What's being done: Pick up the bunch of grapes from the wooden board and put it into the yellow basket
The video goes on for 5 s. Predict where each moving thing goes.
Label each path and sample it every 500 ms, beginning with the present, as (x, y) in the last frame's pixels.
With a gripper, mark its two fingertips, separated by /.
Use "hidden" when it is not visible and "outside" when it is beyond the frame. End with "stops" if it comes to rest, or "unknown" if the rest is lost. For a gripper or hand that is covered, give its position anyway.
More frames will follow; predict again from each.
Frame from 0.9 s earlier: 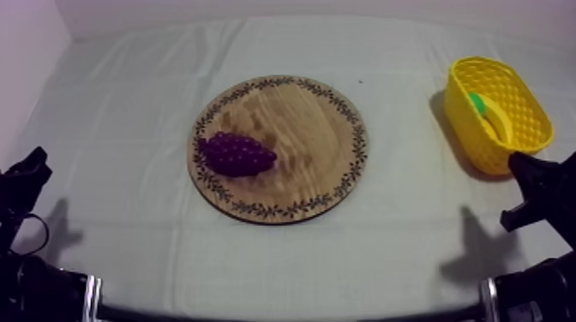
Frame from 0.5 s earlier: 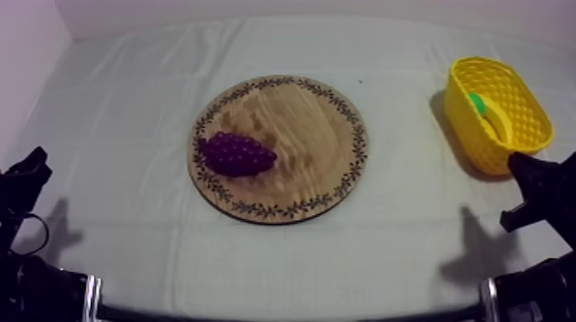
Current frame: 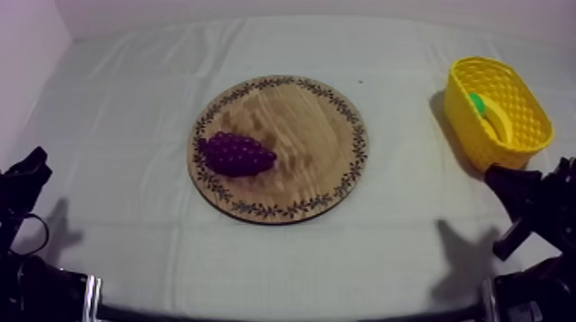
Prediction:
robot's right gripper: (493, 175)/(493, 175) (497, 164)/(497, 164) (495, 85)/(495, 85) (400, 12)/(400, 11) (302, 23)/(302, 21) (281, 76)/(285, 41) (260, 119)/(270, 48) (246, 151)/(257, 88) (246, 169)/(256, 111) (242, 174)/(252, 120) (238, 173)/(249, 121)

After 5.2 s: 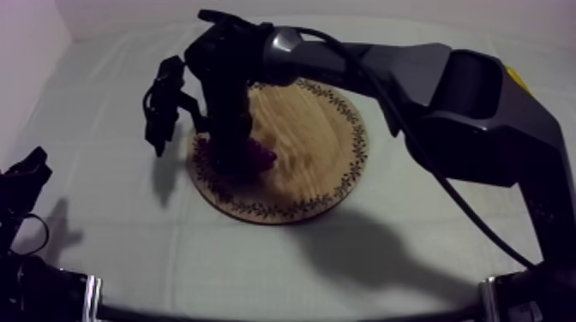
purple bunch of grapes: (236, 155) (232, 146) (228, 104) (257, 39) (370, 30) (462, 31) (474, 68) (486, 105) (493, 127) stops
robot's right gripper: (235, 172)/(245, 124) (233, 164)/(241, 128) (224, 115)/(237, 78) (242, 47)/(261, 9) (343, 15)/outside (470, 38)/(496, 24) (514, 75)/(540, 65) (490, 101)/(525, 87) (493, 96)/(532, 79) (514, 99)/(534, 87) (535, 127)/(536, 127)

